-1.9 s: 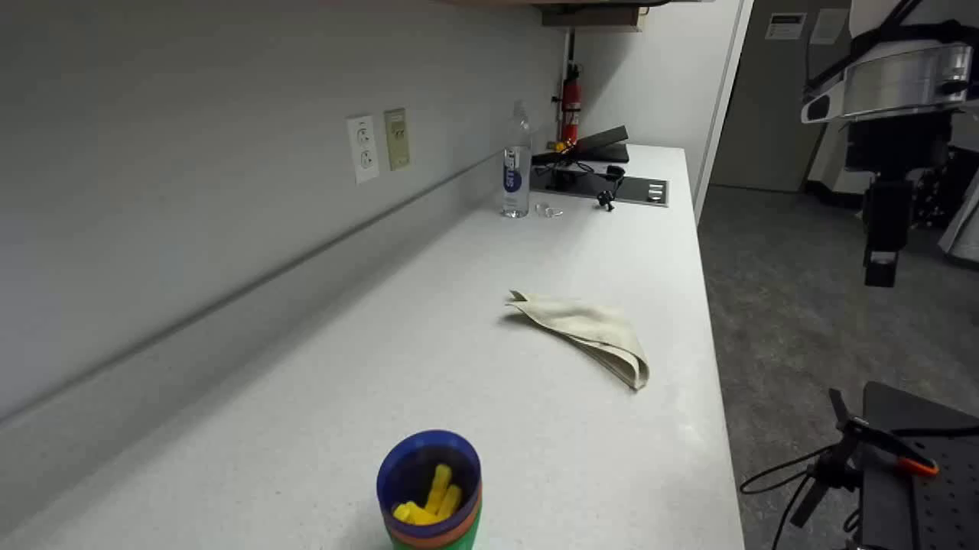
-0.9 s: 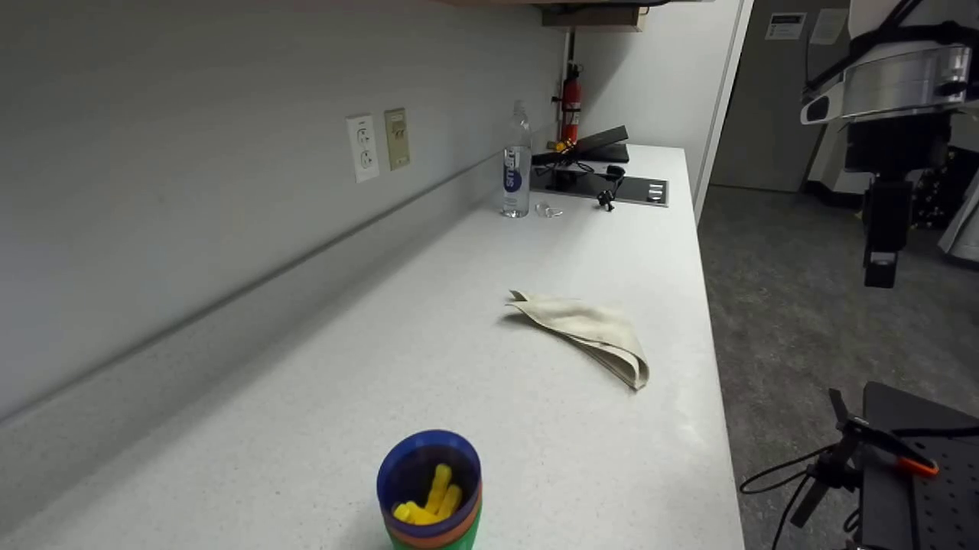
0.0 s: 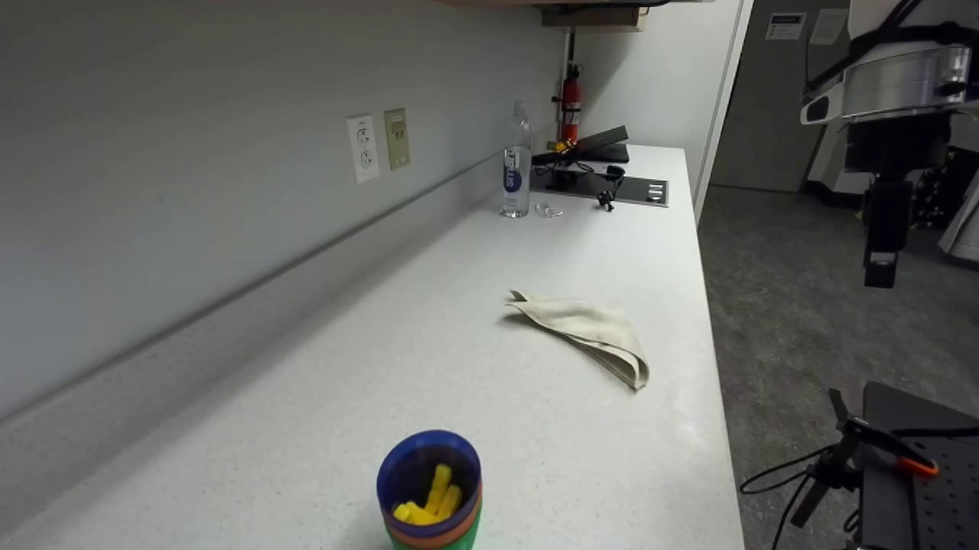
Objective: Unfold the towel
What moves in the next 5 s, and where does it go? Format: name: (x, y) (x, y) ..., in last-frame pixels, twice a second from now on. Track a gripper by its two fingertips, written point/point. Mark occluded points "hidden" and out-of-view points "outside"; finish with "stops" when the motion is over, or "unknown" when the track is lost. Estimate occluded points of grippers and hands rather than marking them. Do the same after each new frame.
gripper: (876, 266)/(878, 284) (876, 266)/(878, 284) (869, 270)/(870, 290) (860, 273)/(860, 294) (845, 259)/(853, 284) (792, 241)/(812, 273) (794, 246)/(812, 279) (726, 222)/(730, 255) (671, 222)/(673, 258) (663, 232)/(663, 269) (602, 244)/(594, 280)

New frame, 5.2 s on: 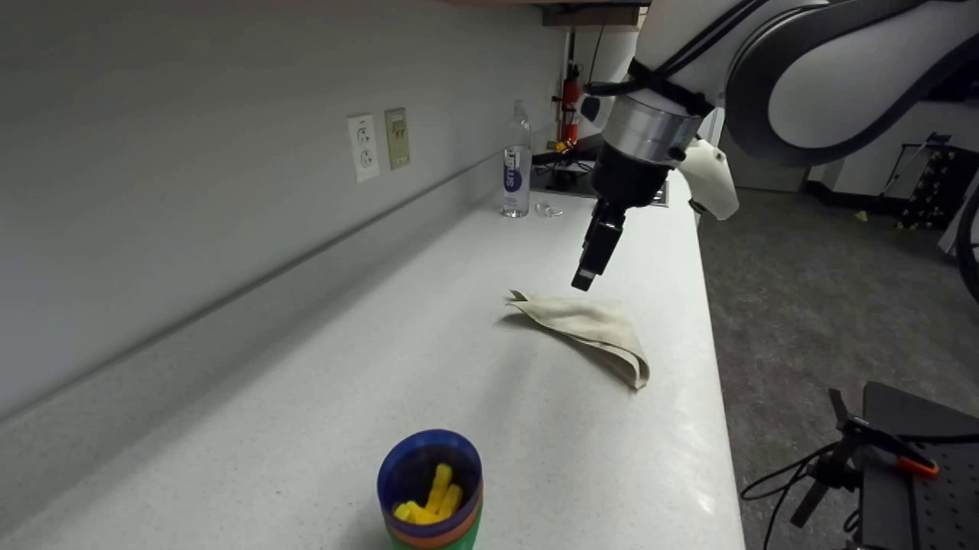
beige towel: (590, 328) (590, 328) (590, 328) (590, 328) (590, 328) (590, 328) (590, 328) (590, 327) (592, 328) (599, 329) (612, 327)
gripper: (589, 249)/(580, 284) (586, 258)/(577, 293) (572, 269)/(560, 303) (551, 265)/(538, 298) (535, 280)/(524, 313) (529, 289)/(518, 319) (522, 300)/(512, 323) (515, 311)/(513, 316) (523, 295)/(523, 296) (600, 297)/(600, 297) (650, 281)/(650, 282)

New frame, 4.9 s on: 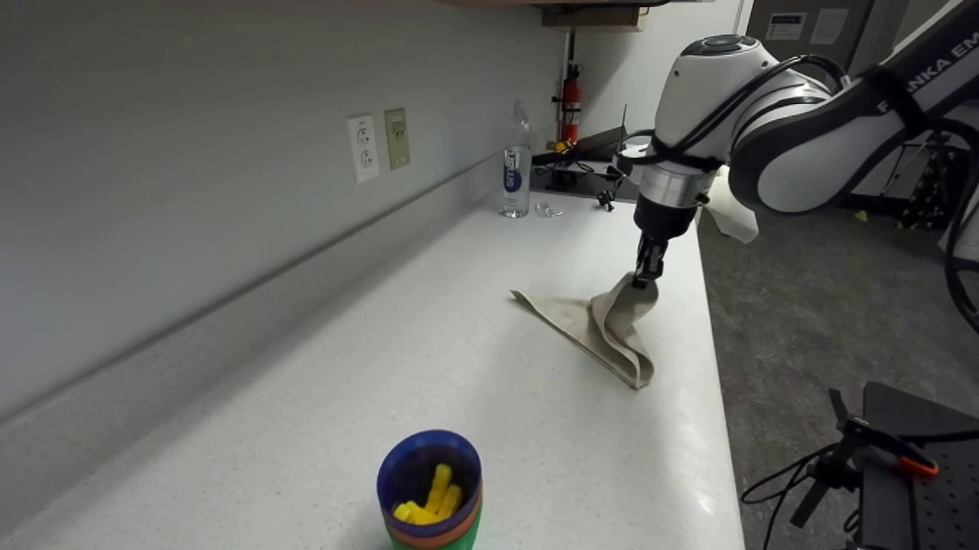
beige towel: (607, 327) (623, 328) (633, 332) stops
gripper: (638, 285)/(638, 285) (686, 286)/(686, 287) (713, 289)/(713, 292) (728, 276)/(725, 302) (708, 265)/(712, 303) (661, 282)/(678, 321) (654, 300)/(682, 339) (655, 301)/(682, 340) (652, 312)/(680, 352) (633, 322)/(660, 366) (625, 326)/(649, 373)

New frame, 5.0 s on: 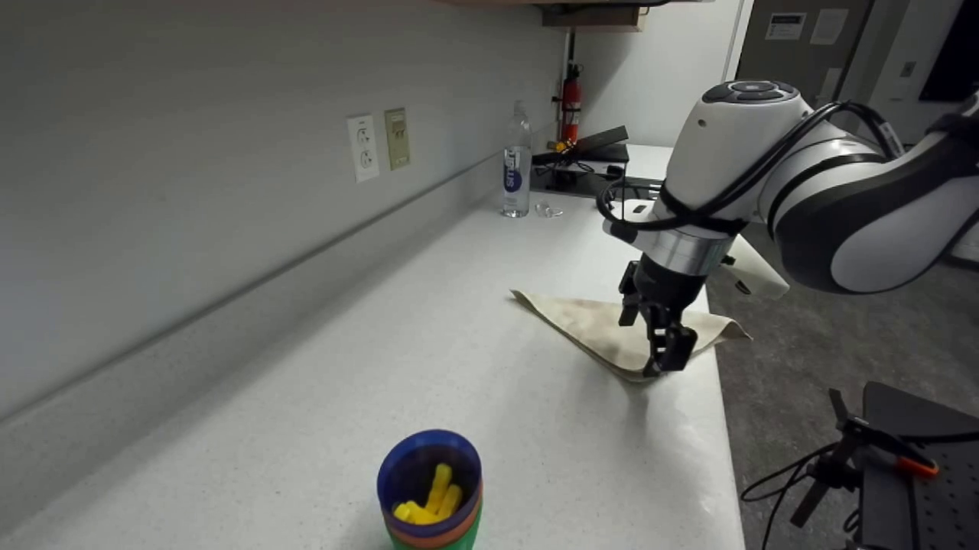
gripper: (625, 326)/(649, 373) (627, 339)/(637, 363) (628, 350)/(629, 351) (623, 340)/(635, 370) (621, 335)/(639, 377) (624, 349)/(629, 363) (625, 353)/(625, 355) (646, 360)/(647, 362) (672, 349)/(673, 350) (667, 348)/(670, 351) (664, 346)/(671, 356)

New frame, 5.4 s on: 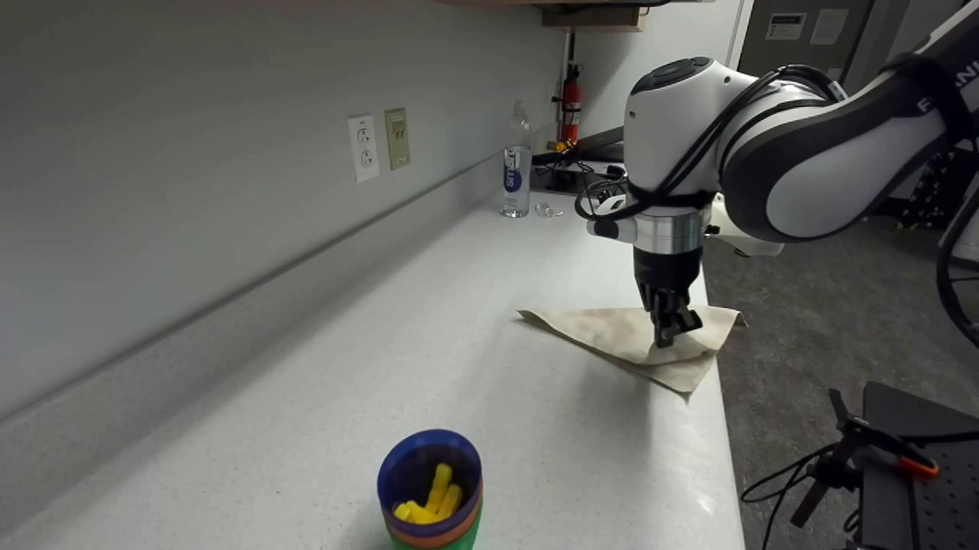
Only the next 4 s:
beige towel: (650, 339) (651, 332) (641, 314) (638, 306) (638, 316) stops
gripper: (663, 342)/(663, 343) (643, 280)/(643, 281) (628, 232)/(628, 233) (619, 215)/(619, 216) (618, 217)/(616, 234) (615, 205)/(610, 248) (623, 214)/(625, 260) (633, 198)/(643, 245) (643, 190)/(660, 234)

